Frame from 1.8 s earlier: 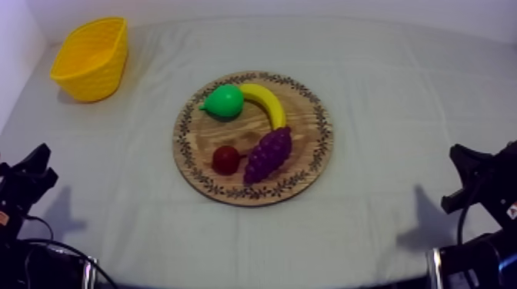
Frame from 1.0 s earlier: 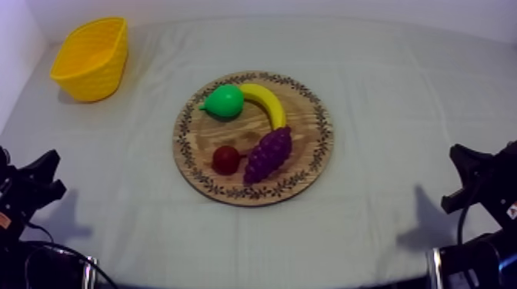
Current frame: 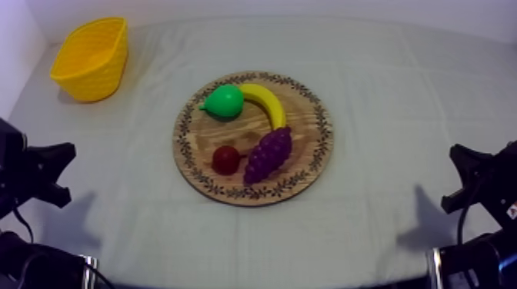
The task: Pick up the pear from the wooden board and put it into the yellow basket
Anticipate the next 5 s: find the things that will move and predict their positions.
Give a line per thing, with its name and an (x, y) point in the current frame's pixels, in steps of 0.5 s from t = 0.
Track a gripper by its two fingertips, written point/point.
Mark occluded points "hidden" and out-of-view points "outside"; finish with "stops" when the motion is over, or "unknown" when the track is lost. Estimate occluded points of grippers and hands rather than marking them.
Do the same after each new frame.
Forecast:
robot's left gripper: (72, 152)/(72, 152) (90, 134)/(90, 134) (134, 98)/(134, 98) (184, 76)/(184, 76) (192, 75)/(192, 75) (192, 70)/(195, 77) (187, 67)/(203, 100) (201, 84)/(219, 120) (212, 97)/(229, 129) (217, 102)/(232, 127) (217, 100)/(233, 122)

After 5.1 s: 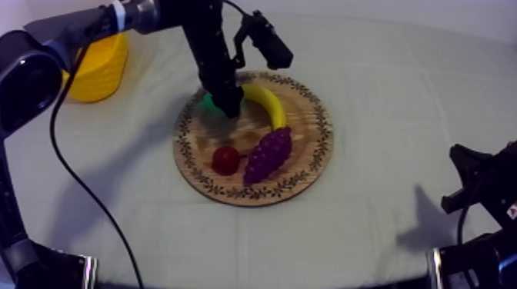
green toy pear: (222, 98) (212, 56) (181, 26) (114, 17) (64, 18) (61, 32) (77, 46) (90, 55) (106, 55) (105, 62) (99, 67)
robot's left gripper: (217, 96)/(233, 119) (208, 61)/(226, 87) (174, 31)/(197, 54) (111, 20)/(138, 28) (48, 24)/(74, 21) (49, 37)/(74, 33) (69, 52)/(92, 49) (77, 62)/(104, 58) (72, 59)/(106, 55) (58, 46)/(94, 43) (45, 33)/(76, 31)

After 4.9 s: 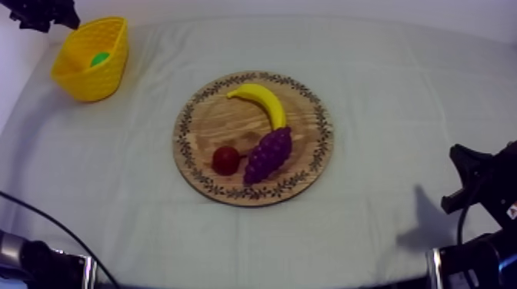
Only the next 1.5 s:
robot's left gripper: (45, 35)/(78, 32) (43, 34)/(66, 35) (22, 68)/(37, 70) (18, 106)/(27, 106)

